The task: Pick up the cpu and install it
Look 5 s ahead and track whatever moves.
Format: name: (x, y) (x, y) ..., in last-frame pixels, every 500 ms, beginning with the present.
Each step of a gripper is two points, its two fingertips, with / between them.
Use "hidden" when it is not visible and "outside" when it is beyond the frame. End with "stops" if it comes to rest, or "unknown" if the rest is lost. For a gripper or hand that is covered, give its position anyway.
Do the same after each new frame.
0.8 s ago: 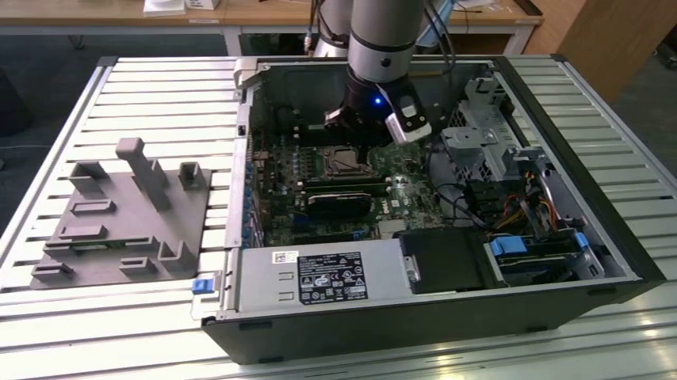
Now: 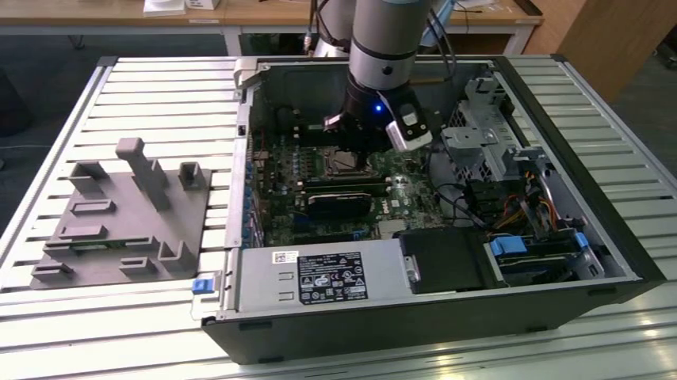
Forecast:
thin metal CPU socket lever: (359, 167) (356, 167) (354, 167) (351, 168) (349, 168) (347, 169) (344, 170) (343, 172) (343, 173) hidden hidden
gripper: (360, 172)/(359, 172) (352, 174)/(351, 174) (342, 176)/(342, 176) (342, 177)/(341, 177) (341, 176)/(341, 176) (338, 177)/(337, 177) (334, 178)/(334, 178) (333, 181)/(333, 181) stops

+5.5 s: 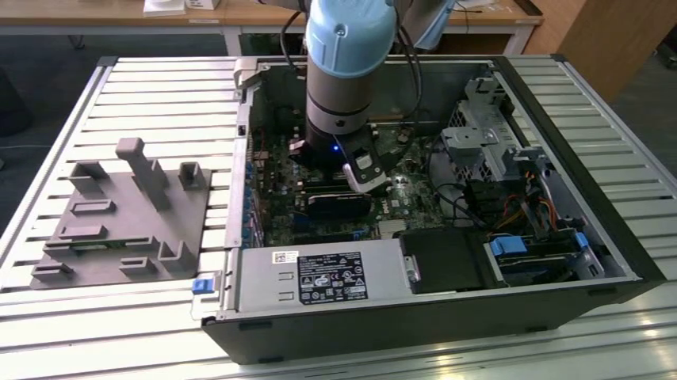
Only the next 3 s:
gripper: (328, 182)/(327, 182) (325, 181)/(325, 181) (324, 181)/(324, 181) (323, 179)/(322, 179) (323, 172)/(322, 172) (323, 164)/(322, 164) (323, 164)/(323, 164)

